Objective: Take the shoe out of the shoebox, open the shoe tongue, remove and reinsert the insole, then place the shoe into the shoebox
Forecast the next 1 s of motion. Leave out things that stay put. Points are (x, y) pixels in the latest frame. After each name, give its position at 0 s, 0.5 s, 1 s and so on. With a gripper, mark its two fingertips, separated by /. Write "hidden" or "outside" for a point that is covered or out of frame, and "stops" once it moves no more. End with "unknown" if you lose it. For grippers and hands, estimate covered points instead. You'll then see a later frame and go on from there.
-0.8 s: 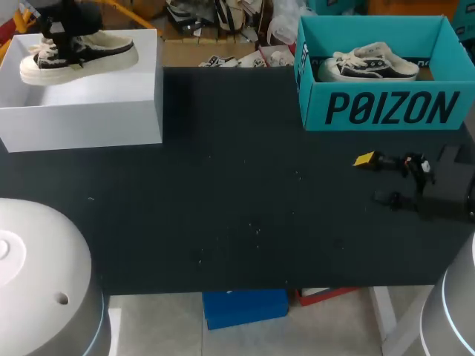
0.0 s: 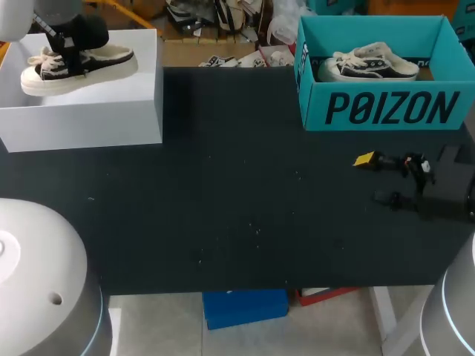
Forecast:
black and white sneaker: (79, 70) (80, 82) (79, 95)
robot's left gripper: (82, 76)/(82, 77) (82, 88)/(82, 89) (81, 103)/(81, 104)

